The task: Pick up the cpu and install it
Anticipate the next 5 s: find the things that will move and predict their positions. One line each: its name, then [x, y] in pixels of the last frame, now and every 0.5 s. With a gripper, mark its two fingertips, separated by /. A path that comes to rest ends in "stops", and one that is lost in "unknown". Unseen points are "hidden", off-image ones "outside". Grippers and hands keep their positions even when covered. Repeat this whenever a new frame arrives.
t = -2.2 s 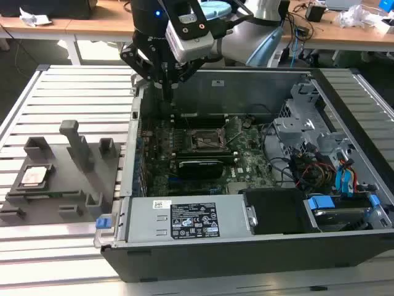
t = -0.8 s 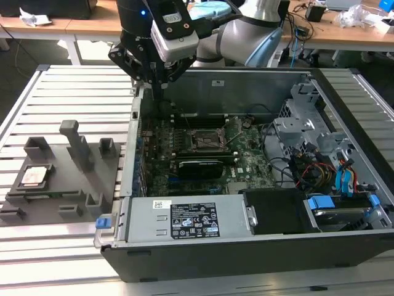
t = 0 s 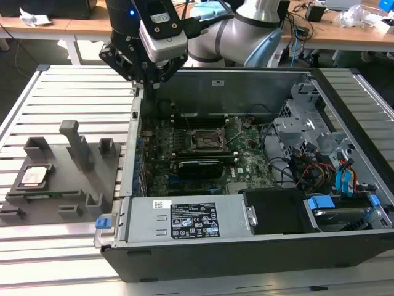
gripper: [152, 100]/[152, 100] [150, 100]/[149, 100] [147, 100]/[146, 100] [139, 100]/[138, 100] [130, 100]/[129, 100] [123, 100]/[123, 100] [118, 100]/[118, 100] [112, 100]/[112, 100] [105, 100]/[104, 100] [100, 100]/[99, 100] [92, 100]/[92, 100]

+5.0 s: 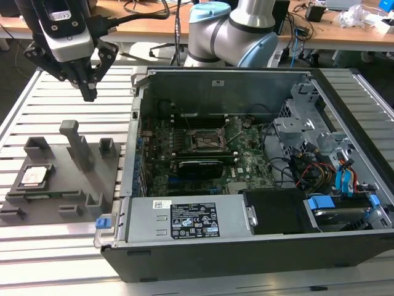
gripper: [92, 100]/[92, 100] [88, 100]/[88, 100] [83, 100]/[83, 100] [79, 100]/[78, 100] [74, 100]/[74, 100] [69, 100]/[69, 100] [64, 100]/[63, 100] [59, 101]/[59, 101] [54, 101]/[54, 101] [50, 101]/[49, 101] [44, 101]/[44, 101]

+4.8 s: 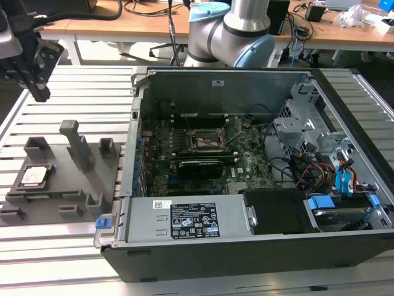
gripper: [46, 101]/[46, 101] [41, 101]/[41, 101] [37, 101]/[36, 101] [33, 101]/[33, 101] [27, 101]/[27, 101] [23, 101]/[23, 101] [19, 101]/[18, 101] [14, 101]/[13, 101] [10, 101]/[9, 101] [4, 101]/[4, 101] outside

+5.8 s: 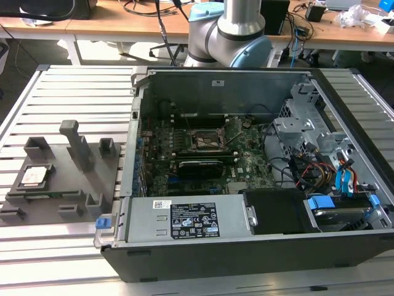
gripper: outside outside outside [8, 101]/outside [12, 100]/outside [11, 103]/outside [11, 103]/outside [12, 104]/outside [13, 105]/outside stops

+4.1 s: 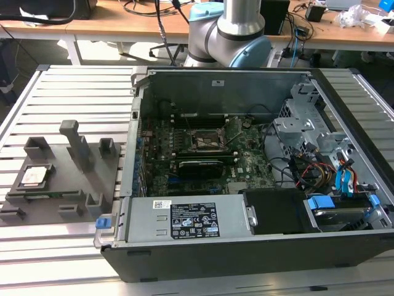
gripper: [13, 105]/outside [13, 106]/outside [14, 107]/outside [15, 108]/outside [16, 110]/outside [16, 111]/outside [17, 112]/outside [18, 112]/outside [18, 113]/outside stops

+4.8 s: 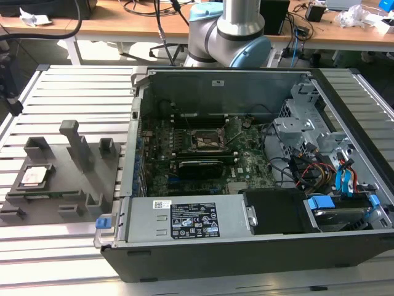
gripper: [19, 115]/outside [20, 116]/outside [21, 118]/outside [21, 119]/outside [22, 120]/outside [23, 121]/outside [24, 123]/outside [25, 124]/outside [26, 125]/outside [28, 129]/outside [29, 130]/[1, 130]

